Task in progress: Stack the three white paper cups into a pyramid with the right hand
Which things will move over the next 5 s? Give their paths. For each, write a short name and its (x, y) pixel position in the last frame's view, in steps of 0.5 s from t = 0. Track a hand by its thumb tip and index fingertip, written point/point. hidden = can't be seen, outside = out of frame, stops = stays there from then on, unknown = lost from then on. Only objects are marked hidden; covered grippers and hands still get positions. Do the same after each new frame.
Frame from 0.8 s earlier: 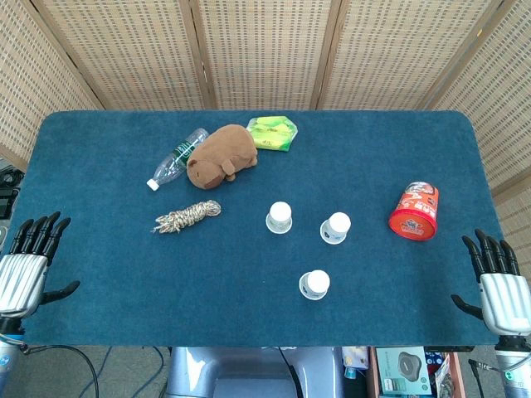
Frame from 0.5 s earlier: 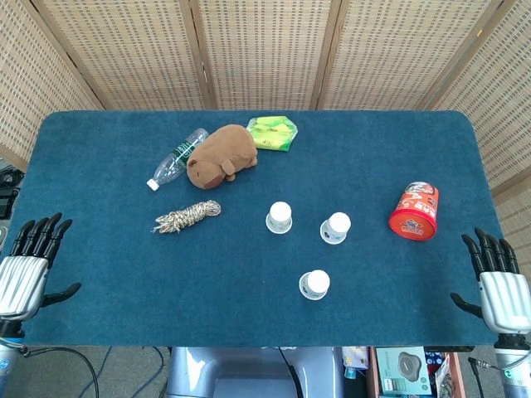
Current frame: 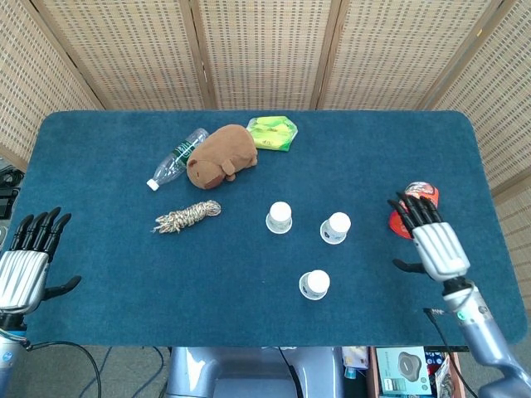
white paper cup: (280, 217) (280, 217) (280, 217) (280, 221) (297, 230) (310, 228) (314, 229) stops
left robot hand: (80, 278)/(71, 215) (78, 270)/(66, 208) (75, 269)/(63, 206) (74, 269)/(61, 206) (76, 269)/(63, 207) (77, 271)/(64, 208) (78, 271)/(65, 208) (80, 273)/(70, 210) stops
right robot hand: (394, 261)/(388, 201) (306, 238)/(290, 184) (283, 231)/(269, 192) (280, 231)/(272, 205) (298, 240)/(287, 216) (312, 240)/(300, 216) (316, 242)/(294, 199) (313, 271)/(282, 222) (316, 292)/(286, 252) (318, 296)/(296, 266) (317, 294)/(303, 272)

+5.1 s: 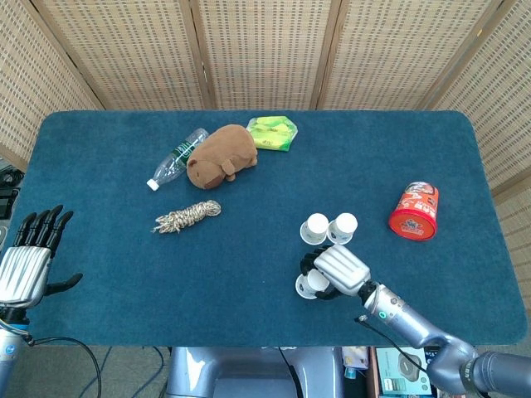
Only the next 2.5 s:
white paper cup: (312, 284) (325, 240) (328, 221) (331, 218) (336, 219) (337, 221)
right robot hand: (316, 294)/(304, 273) (326, 250)/(319, 227) (326, 231)/(321, 207) (329, 228)/(322, 206) (335, 230)/(325, 203) (337, 232)/(323, 200)

